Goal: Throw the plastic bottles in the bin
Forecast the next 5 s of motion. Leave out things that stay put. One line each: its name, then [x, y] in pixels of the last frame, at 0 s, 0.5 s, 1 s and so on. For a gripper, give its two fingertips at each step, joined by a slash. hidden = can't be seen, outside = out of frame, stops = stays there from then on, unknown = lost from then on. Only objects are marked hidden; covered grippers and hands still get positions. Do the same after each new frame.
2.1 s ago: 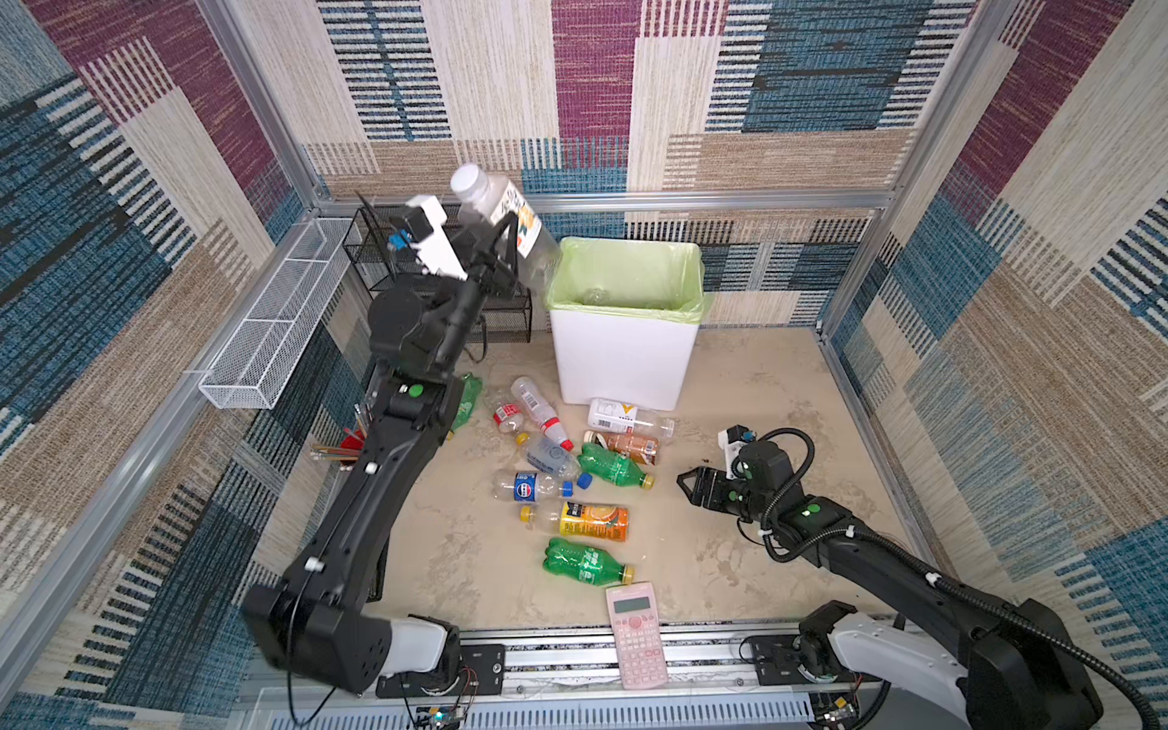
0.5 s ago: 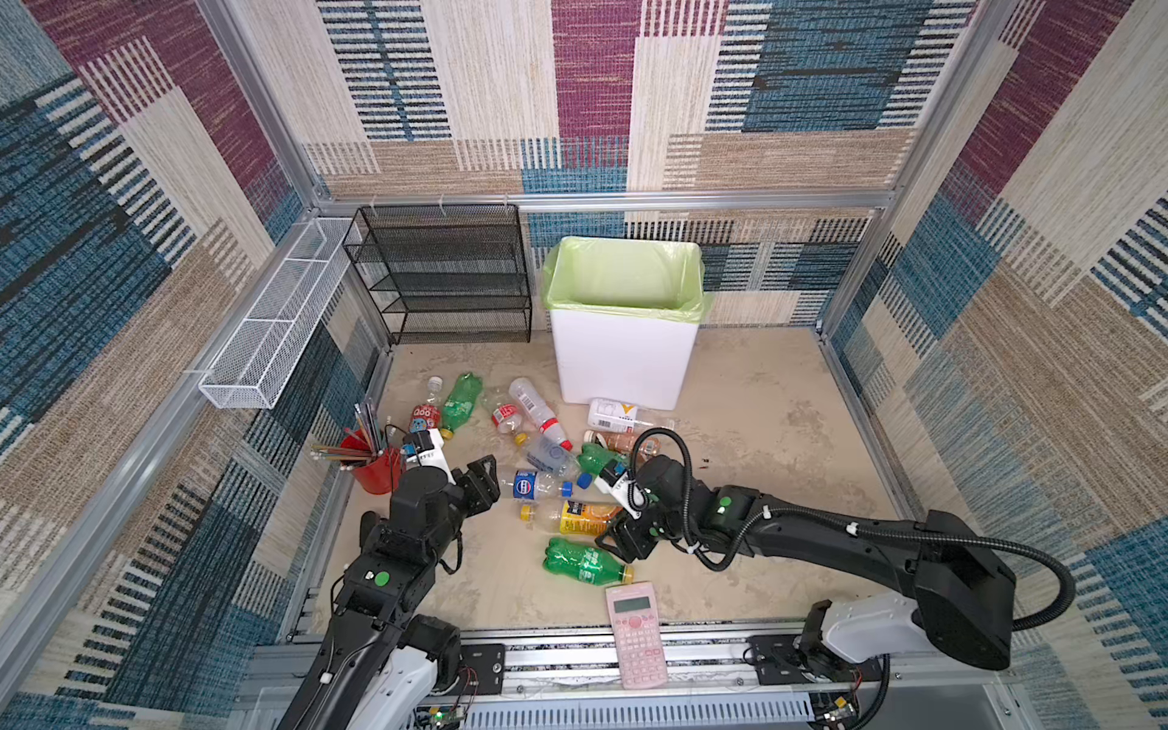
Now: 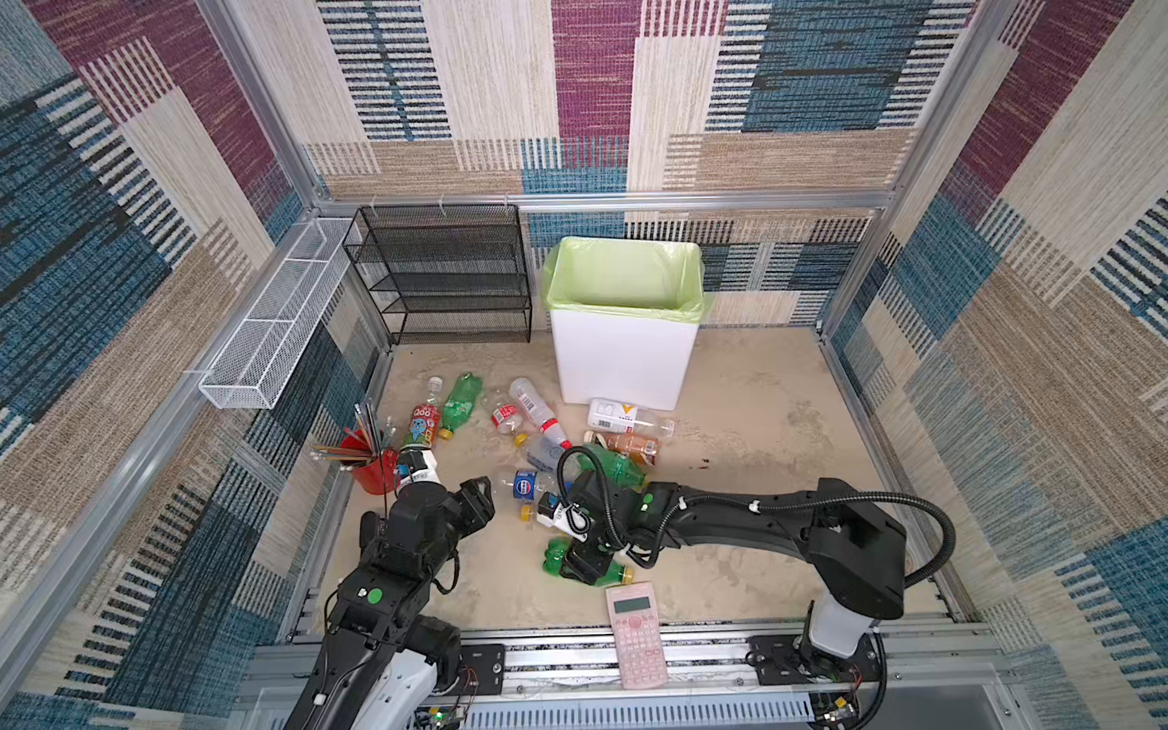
large green bottle: [586, 562] [588, 558] [628, 461] [648, 342] [631, 272] [611, 304] stops
robot's left gripper: [460, 495]/[488, 480] [459, 499]/[486, 483] [461, 495]/[489, 479] [472, 471]/[499, 457] [469, 458]/[497, 444] [473, 470]/[501, 457] [496, 480]/[517, 465] [534, 506]/[548, 485] [573, 522]/[591, 483] [592, 522]/[606, 486] [589, 524]/[599, 494]
robot's right gripper: [562, 573]/[577, 542] [573, 570]/[586, 542] [576, 529]/[592, 507] [655, 286]/[683, 279] [610, 217]/[657, 212] [698, 296]/[735, 290] [690, 483]/[720, 487] [687, 496]/[716, 500] stops

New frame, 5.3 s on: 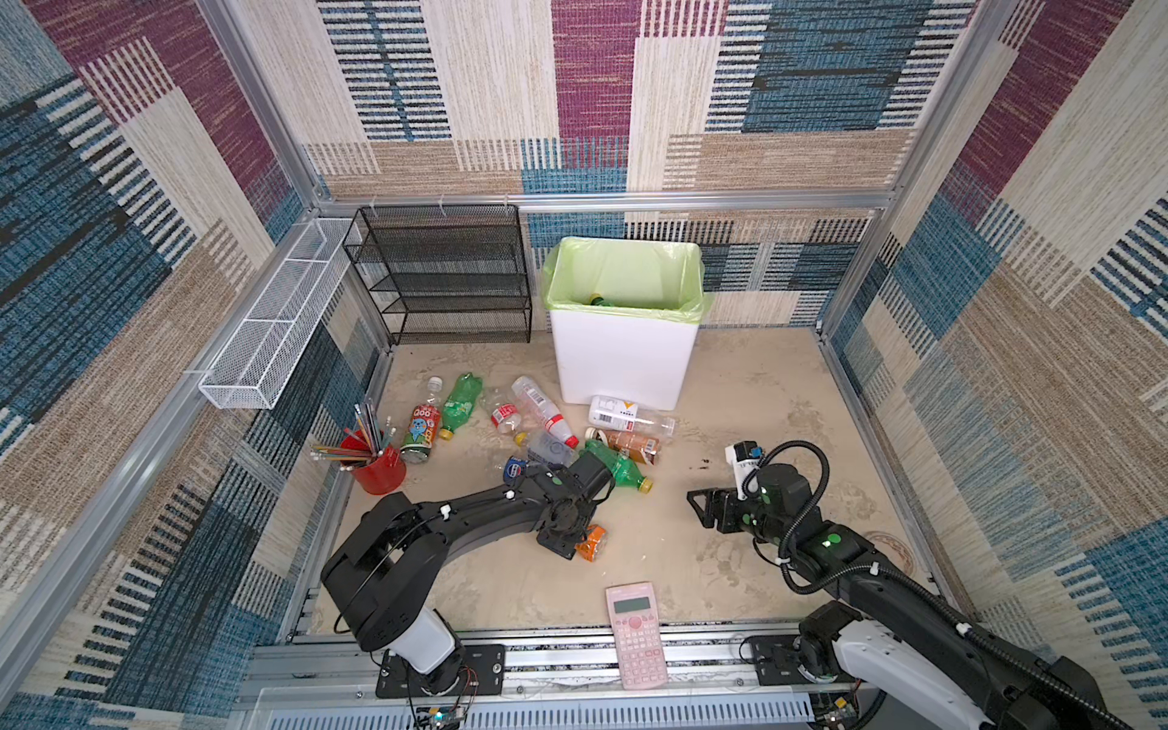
orange-label bottle: [566, 526] [552, 536] [544, 537] [542, 412] [589, 287] [611, 296] hidden hidden hidden hidden hidden
robot's left gripper: [567, 546]/[581, 519] [546, 561]/[566, 536] [542, 551]/[555, 537] [535, 426]/[552, 419] [596, 222]/[626, 234] [546, 130]/[598, 133] [523, 271]/[560, 271] [466, 458]/[488, 440] [467, 483]/[484, 463] stops
robot's right gripper: [688, 496]/[718, 494] [687, 498]/[717, 497] [684, 489]/[714, 488] [680, 469]/[708, 470] [683, 462]/[712, 464] [685, 463]/[714, 465] [667, 468]/[694, 467] [616, 453]/[643, 444] [597, 461]/[622, 449] [599, 471]/[623, 457] [616, 472]/[638, 461]

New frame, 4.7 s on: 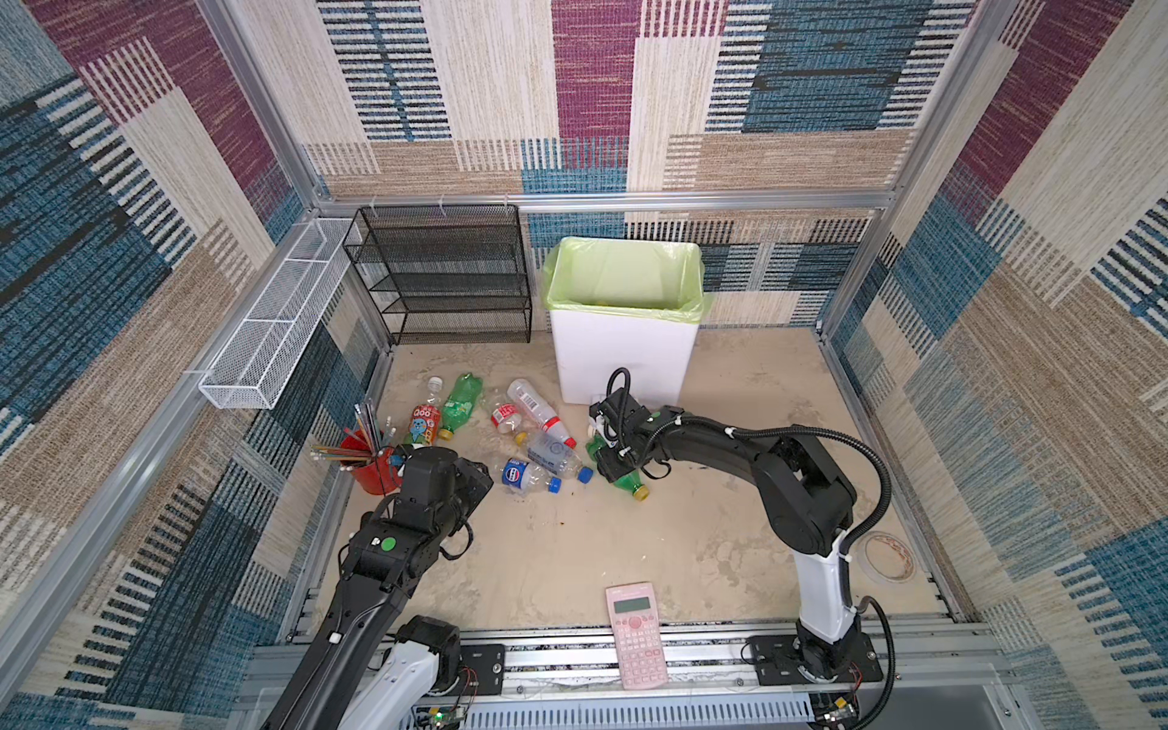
green bottle with yellow cap: [617, 467] [646, 467] [662, 297] [672, 195] hidden hidden hidden hidden hidden hidden [613, 303]
blue-label water bottle: [526, 476] [526, 476] [526, 476] [526, 476] [526, 476] [526, 476] [526, 476] [525, 478] [519, 465] [513, 442] hidden
robot's left gripper: [468, 487]/[484, 466] [473, 479]/[488, 459] [485, 463]/[499, 444] [478, 462]/[491, 443] [482, 467]/[495, 449] [490, 476]/[503, 457] [498, 484]/[514, 453] [505, 491]/[519, 460] [508, 489]/[517, 472] [511, 359]/[529, 353] [550, 138]/[603, 141]
robot's right gripper: [601, 469]/[622, 457] [629, 470]/[651, 460] [668, 326]/[695, 318] [605, 228]/[651, 224] [704, 221]/[748, 217] [668, 462]/[697, 460] [666, 483]/[694, 483] [672, 485]/[700, 485] [672, 482]/[701, 481] [667, 474]/[695, 474] [671, 463]/[699, 462]

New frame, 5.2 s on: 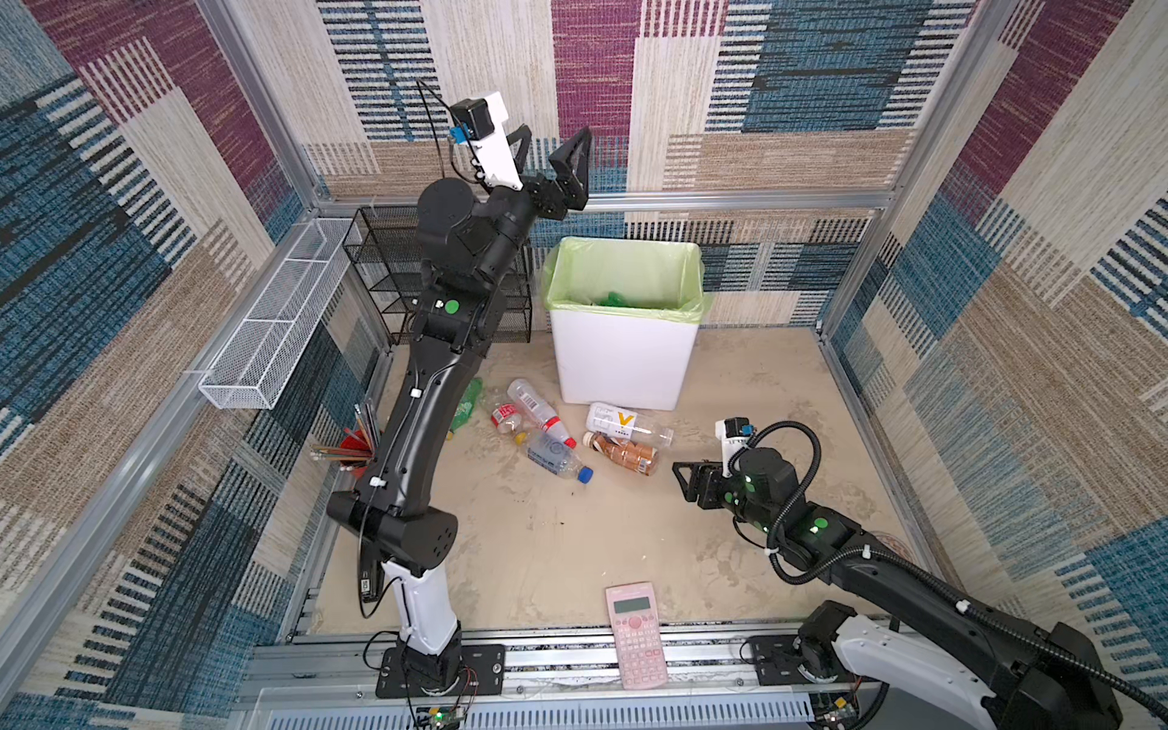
brown coffee bottle: [622, 453] [622, 453] [622, 453] [627, 451] [652, 426] [677, 401] hidden hidden hidden hidden hidden
robot's left gripper: [529, 128]/[586, 131] [505, 380]/[540, 371] [494, 467]/[519, 447] [491, 475]/[516, 453] [491, 477]/[516, 455] [507, 458]/[531, 437] [503, 456]/[527, 435] [506, 463]/[528, 442] [525, 467]/[545, 439] [537, 472]/[558, 442] [545, 469]/[564, 440]
robot's right gripper: [674, 466]/[703, 466] [651, 461]/[680, 458] [618, 444]/[644, 434] [611, 465]/[636, 454] [635, 482]/[655, 473] [661, 408]/[683, 404] [657, 163]/[712, 157] [680, 358]/[718, 356] [684, 473]/[717, 477] stops

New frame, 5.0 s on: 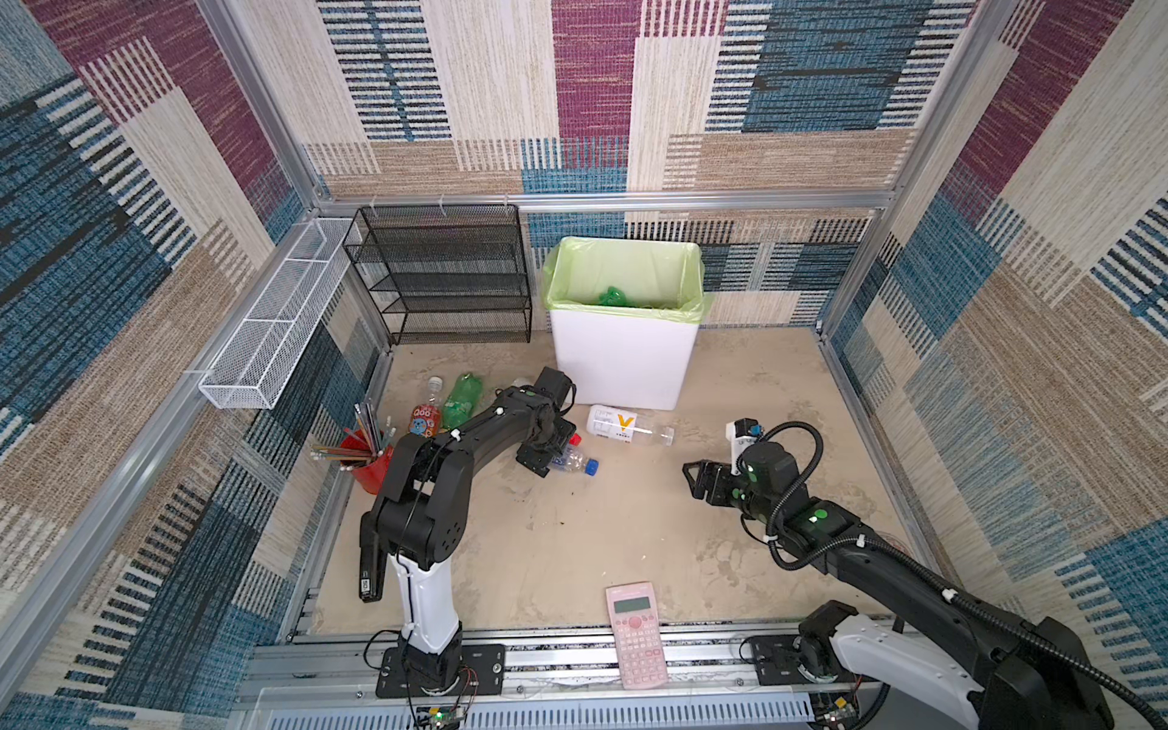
clear bottle with blue cap: [560, 456] [564, 396] [567, 335] [610, 306] hidden hidden hidden hidden hidden hidden hidden
white-label bottle with yellow V: [630, 427] [630, 427] [630, 427] [630, 427] [630, 427] [630, 427] [624, 430] [617, 435] [625, 440] [640, 444] [670, 424]
robot's left gripper: [545, 469]/[564, 440] [540, 468]/[553, 454] [542, 377]/[560, 369] [571, 144]/[619, 140] [529, 308]/[562, 302] [512, 459]/[533, 442] [504, 464]/[525, 446] [501, 467]/[522, 449] [501, 468]/[522, 449] [502, 468]/[523, 450] [509, 460]/[529, 442]
robot's right gripper: [684, 467]/[717, 472] [683, 466]/[716, 470] [679, 460]/[712, 464] [688, 455]/[720, 459] [678, 460]/[711, 463] [631, 421]/[664, 411] [612, 426]/[643, 412] [608, 468]/[633, 454] [598, 451]/[627, 438] [610, 452]/[630, 443] [663, 461]/[686, 455]

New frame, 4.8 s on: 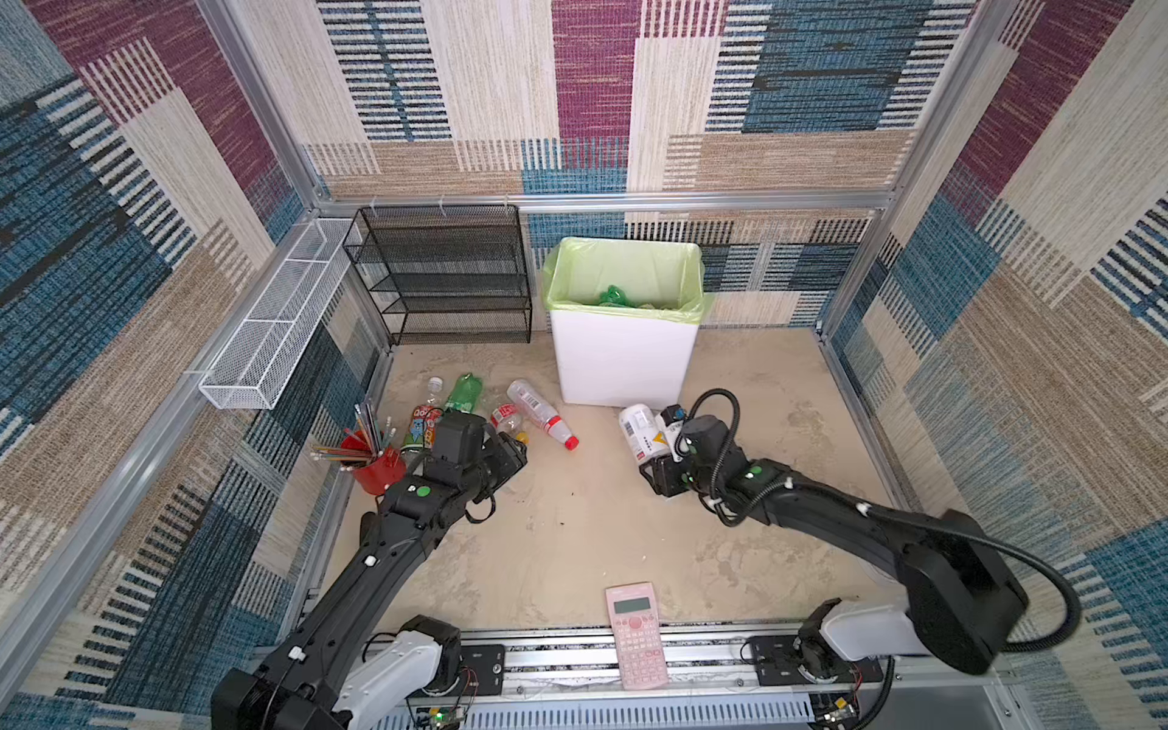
white-label bottle with yellow V: [650, 447] [670, 325] [646, 272] [633, 290] stops
small red-label bottle with yellow cap: [507, 418] [507, 418] [507, 418] [507, 418] [507, 418] [507, 418] [501, 419] [496, 426] [500, 412] [553, 342] [588, 296]
robot's left gripper: [504, 464]/[524, 446] [515, 446]/[534, 429] [507, 450]/[526, 433] [510, 457]/[529, 439] [488, 419]/[509, 397] [482, 421]/[515, 402] [489, 433]/[514, 418] [492, 430]/[509, 419] [500, 414]/[518, 404] [562, 212]/[594, 197] [505, 188]/[541, 174]
robot's right gripper: [641, 468]/[664, 461] [658, 313]/[692, 309] [675, 163]/[732, 157] [674, 407]/[712, 407] [673, 480]/[708, 486] [668, 473]/[703, 478] [671, 472]/[705, 477] [672, 470]/[706, 475] [663, 471]/[696, 476] [668, 466]/[701, 471] [673, 471]/[706, 477]

